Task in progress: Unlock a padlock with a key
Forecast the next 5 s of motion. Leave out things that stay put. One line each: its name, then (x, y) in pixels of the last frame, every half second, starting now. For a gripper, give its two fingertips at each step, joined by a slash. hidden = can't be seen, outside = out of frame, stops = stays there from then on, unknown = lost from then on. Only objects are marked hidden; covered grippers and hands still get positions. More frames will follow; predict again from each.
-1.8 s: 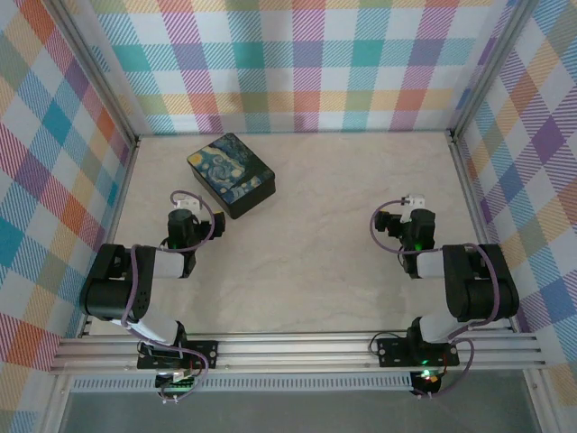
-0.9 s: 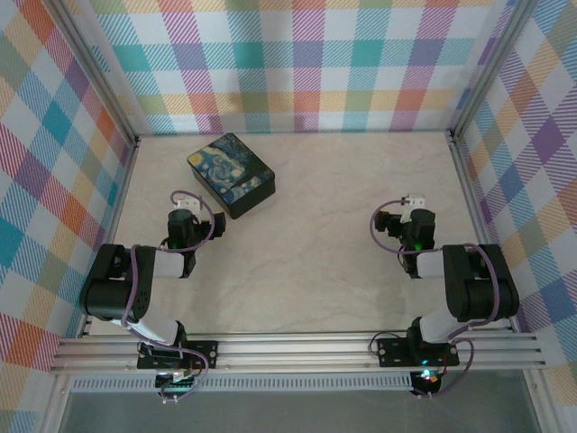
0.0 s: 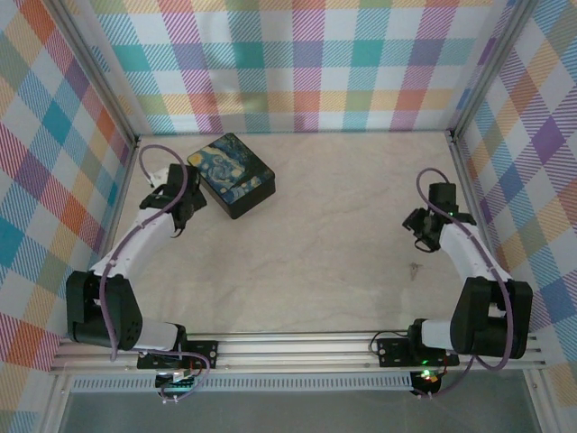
Starry Night tin box: (232, 176) (232, 176) (232, 176) (232, 176) (232, 176) (232, 176) (232, 176) (248, 181) (290, 197) (306, 195) (300, 184)
small keys on a ring: (415, 270) (415, 270) (415, 270) (394, 251) (373, 240) (352, 253) stops
robot's left gripper: (159, 209)/(190, 196) (169, 219)/(202, 207) (171, 213)/(204, 201) (175, 208)/(208, 196) (199, 204)/(231, 196) (199, 202)/(231, 193) (207, 192)/(233, 175) (213, 189)/(240, 180) (281, 210)/(309, 214) (260, 195)/(287, 195) (254, 188)/(281, 182)
robot's right gripper: (417, 223)/(433, 235) (416, 250)/(428, 261) (416, 260)/(425, 268) (417, 258)/(419, 260) (367, 231)/(369, 231) (351, 234)/(364, 233) (340, 211)/(356, 214) (339, 212)/(355, 216) (338, 207)/(355, 211) (308, 215)/(319, 217) (273, 210)/(286, 213)

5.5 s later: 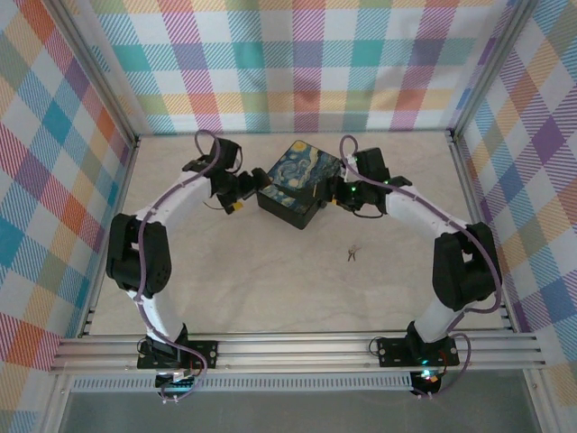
Starry Night tin box: (300, 184) (300, 184) (300, 184) (300, 184) (299, 185) (295, 189) (290, 196) (286, 203) stops
small metal padlock: hidden hidden (325, 199) (325, 199) (323, 200) (318, 206) (310, 216) (300, 228) (296, 230) stops
robot's left gripper: (244, 201)/(269, 187) (268, 203)/(292, 190) (244, 211)/(266, 198) (228, 213)/(252, 199) (249, 218)/(275, 205) (254, 223)/(281, 212) (255, 214)/(279, 201) (246, 211)/(270, 197) (231, 206)/(259, 197) (246, 214)/(276, 212) (246, 214)/(276, 213)
robot's right gripper: (318, 192)/(332, 197) (330, 198)/(346, 203) (335, 206)/(351, 210) (337, 186)/(355, 190) (347, 156)/(371, 163) (328, 151)/(347, 158) (311, 173)/(327, 175) (309, 194)/(327, 195) (343, 192)/(363, 199) (357, 236)/(366, 241) (350, 246)/(360, 251)

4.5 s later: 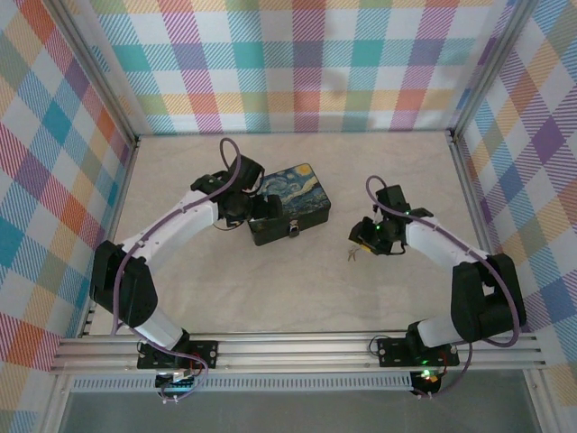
small keys on a ring: (352, 253) (352, 253) (352, 253) (352, 252) (339, 239) (325, 226) (318, 218) (313, 216) (311, 216) stops
robot's left gripper: (246, 215)/(276, 212) (246, 214)/(276, 213) (245, 210)/(276, 209) (246, 206)/(276, 207) (250, 203)/(280, 202) (284, 201)/(303, 196) (300, 206)/(312, 202) (288, 209)/(302, 190) (301, 195)/(311, 186) (307, 207)/(313, 204) (306, 210)/(310, 209)
robot's right gripper: (357, 237)/(366, 242) (350, 246)/(360, 251) (353, 246)/(359, 248) (356, 246)/(356, 246) (349, 237)/(350, 238) (327, 222)/(329, 221) (321, 211)/(323, 210) (317, 210)/(319, 210) (316, 211)/(318, 211) stops

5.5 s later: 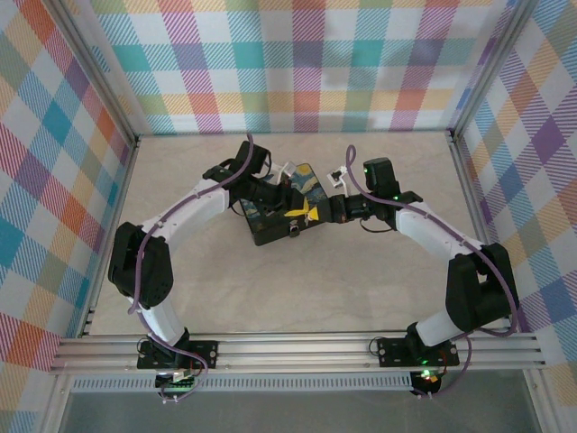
robot's left gripper: (308, 210)/(309, 209) (305, 206)/(305, 206) (305, 203)/(305, 203) (305, 205)/(305, 205) (305, 205)/(305, 205) (305, 205)/(305, 205) (305, 203)/(305, 203) (305, 201)/(305, 201) (295, 196)/(299, 196) (303, 208)/(306, 210) (301, 213)/(305, 214)
robot's right gripper: (311, 212)/(312, 212) (310, 215)/(317, 214) (310, 207)/(316, 209) (313, 204)/(317, 205) (311, 204)/(313, 205) (306, 208)/(308, 209) (306, 211)/(307, 212) (307, 210)/(308, 210) (308, 216)/(309, 216) (308, 219)/(309, 219) (308, 225)/(309, 225)

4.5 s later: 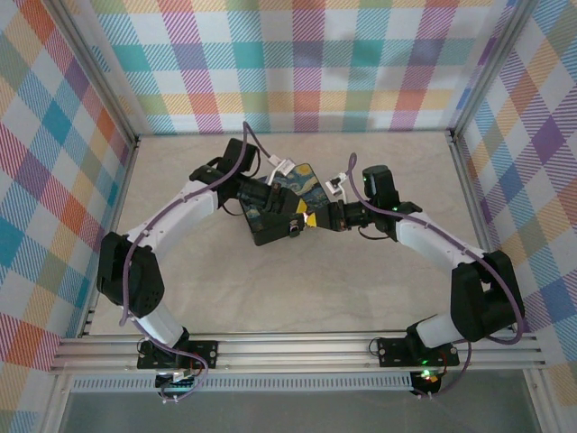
small keys on a ring: (305, 219) (304, 223) (301, 225) (298, 227) (295, 228) (294, 228) (295, 228) (298, 222) (303, 212) stops
robot's left gripper: (303, 208)/(307, 210) (301, 213)/(305, 214) (297, 215)/(301, 217) (292, 215)/(295, 217) (293, 217)/(296, 218) (294, 219)/(295, 220) (296, 221)/(296, 221) (296, 214)/(296, 214) (300, 200)/(300, 200) (301, 194)/(301, 194) (301, 195)/(301, 195)
robot's right gripper: (308, 219)/(309, 220) (308, 225)/(309, 225) (305, 228)/(307, 228) (300, 227)/(302, 227) (298, 229)/(299, 229) (298, 229)/(299, 229) (298, 229)/(299, 229) (308, 218)/(315, 220) (314, 201)/(319, 205) (309, 198)/(312, 201) (306, 197)/(307, 199)

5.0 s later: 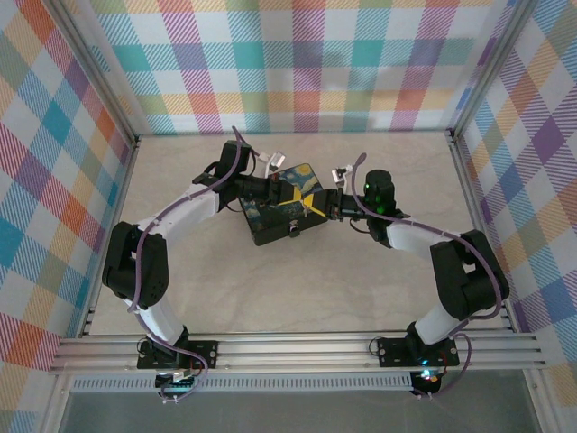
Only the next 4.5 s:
small keys on a ring: (304, 207) (302, 207) (303, 209) (304, 213) (317, 222) (333, 229) (340, 232) (339, 238) (332, 245) (325, 253)
robot's left gripper: (301, 195)/(301, 195) (301, 194)/(301, 193) (301, 195)/(301, 195) (295, 196)/(301, 195) (281, 216)/(298, 212) (284, 238)/(304, 234) (289, 233)/(306, 230) (293, 230)/(300, 228) (297, 230)/(305, 229) (293, 222)/(300, 218)
robot's right gripper: (306, 197)/(307, 199) (304, 197)/(305, 198) (304, 198)/(304, 199) (308, 205)/(309, 205) (321, 217)/(322, 217) (339, 223)/(340, 223) (346, 227)/(347, 227) (347, 235)/(347, 235) (340, 254)/(341, 254) (331, 247)/(332, 248)

